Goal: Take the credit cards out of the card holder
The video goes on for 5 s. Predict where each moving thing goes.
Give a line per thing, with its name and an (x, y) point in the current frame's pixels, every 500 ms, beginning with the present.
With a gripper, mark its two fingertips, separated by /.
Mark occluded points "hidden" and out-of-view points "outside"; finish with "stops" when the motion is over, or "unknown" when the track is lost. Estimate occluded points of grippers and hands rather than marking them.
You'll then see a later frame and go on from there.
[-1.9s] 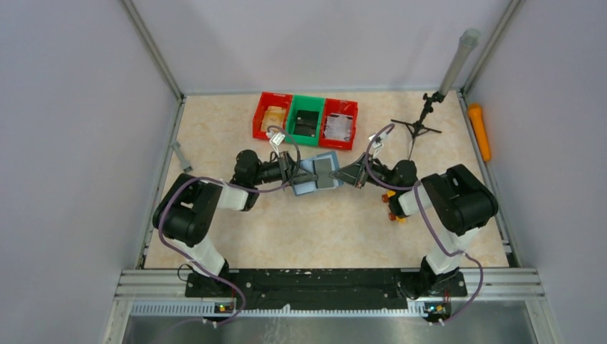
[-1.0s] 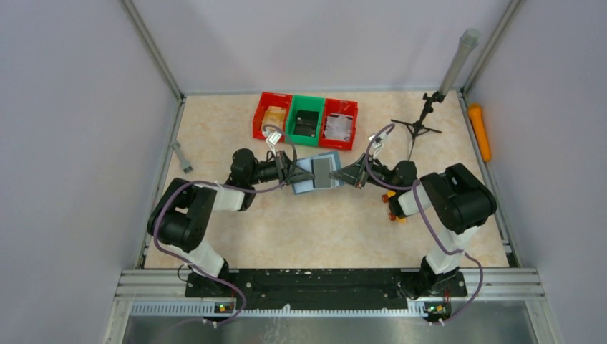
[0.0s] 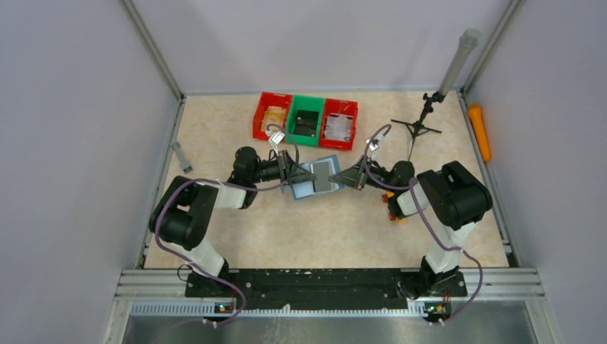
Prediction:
blue card holder: (316, 177) (317, 177) (318, 177) (319, 177) (330, 173) stops
black credit card: (322, 177) (321, 176) (320, 176) (320, 176) (318, 176) (297, 167) (285, 161) hidden hidden hidden hidden
robot's left gripper: (315, 176)/(316, 176) (314, 174)/(314, 174) (313, 173)/(313, 173) (317, 177)/(317, 177) (317, 178)/(317, 178) (291, 161)/(291, 161) (292, 148)/(292, 148) (302, 125)/(302, 125) (306, 111)/(306, 111) (305, 119)/(305, 119) (300, 111)/(301, 116)
robot's right gripper: (329, 177)/(329, 177) (331, 176)/(331, 176) (332, 176)/(332, 176) (332, 176)/(332, 176) (343, 176)/(343, 176) (347, 175)/(347, 175) (348, 181)/(348, 181) (348, 179)/(348, 179) (347, 177)/(347, 177) stops

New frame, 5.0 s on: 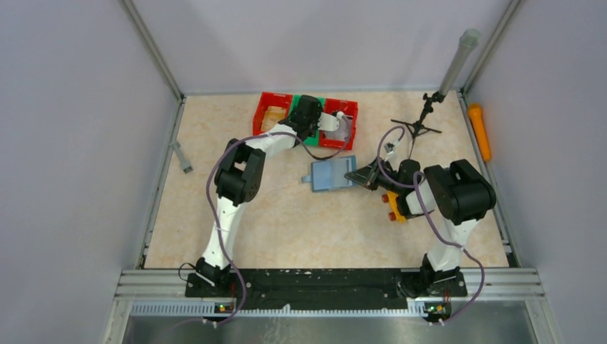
blue card holder: (333, 174) (333, 176) (333, 175) (331, 171) (328, 174) (326, 175) (324, 178) (323, 183) stops
robot's left gripper: (300, 110)/(300, 116) (298, 119)/(299, 131) (286, 112)/(305, 130) (279, 171)/(303, 176) (297, 171)/(317, 175) (306, 174)/(315, 175) (313, 172)/(313, 172) (311, 176)/(311, 176) stops
robot's right gripper: (346, 174)/(346, 174) (346, 176)/(346, 176) (345, 175)/(345, 175) (343, 171)/(343, 171) (341, 174)/(341, 174) (339, 177)/(339, 177) (335, 178)/(335, 178) (334, 178)/(335, 178) (333, 177)/(335, 177) (331, 181)/(332, 181) (329, 184)/(330, 184)

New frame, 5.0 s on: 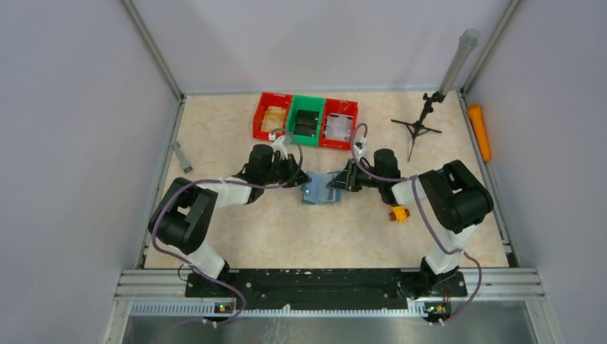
robot's left gripper: (311, 179)/(311, 179) (309, 180)/(323, 181) (308, 185)/(327, 190) (305, 187)/(322, 191) (304, 187)/(314, 188) (303, 186)/(311, 187) (305, 187)/(313, 187) (308, 187)/(317, 188) (308, 187)/(325, 188) (305, 188)/(323, 192) (306, 187)/(312, 189)

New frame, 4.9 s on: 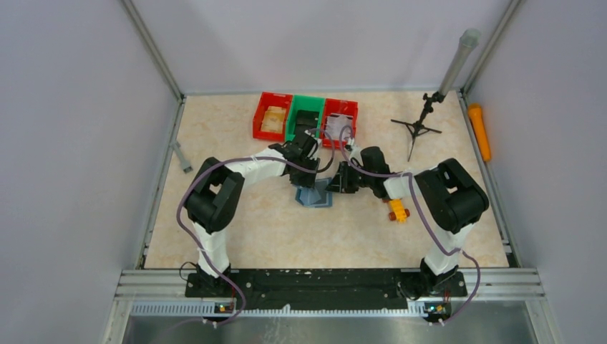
robot's left gripper: (306, 187)/(312, 189) (300, 190)/(308, 189) (284, 185)/(304, 182) (305, 189)/(319, 187) (311, 192)/(328, 191) (308, 190)/(327, 193) (306, 190)/(326, 192) (304, 190)/(321, 190) (295, 188)/(312, 186) (298, 187)/(307, 185) (292, 187)/(302, 183)

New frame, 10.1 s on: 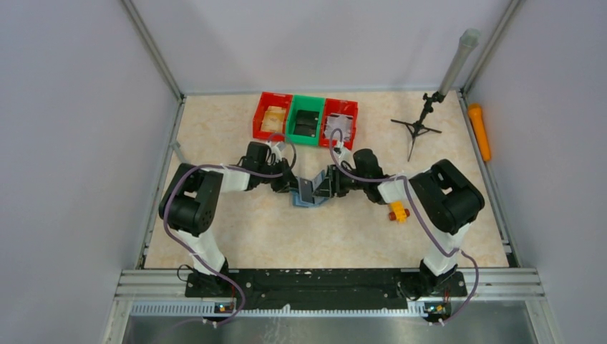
blue card holder: (310, 190) (311, 190) (312, 188) (313, 188) (316, 189) (316, 190) (318, 186) (321, 183) (323, 180) (326, 177) (327, 178)
robot's left gripper: (303, 189)/(304, 189) (303, 188)/(305, 187) (299, 184)/(304, 180) (298, 183)/(303, 178) (299, 184)/(300, 183) (300, 186)/(304, 183) (303, 185)/(303, 185) (305, 181)/(306, 181) (308, 173)/(308, 173) stops
robot's right gripper: (312, 194)/(318, 193) (318, 195)/(319, 195) (320, 192)/(321, 192) (320, 193)/(321, 193) (324, 188)/(329, 188) (328, 188)/(330, 188) (334, 183)/(341, 183) (331, 179)/(335, 178) (324, 183)/(327, 182) (323, 180)/(325, 179) (326, 178)/(326, 178)

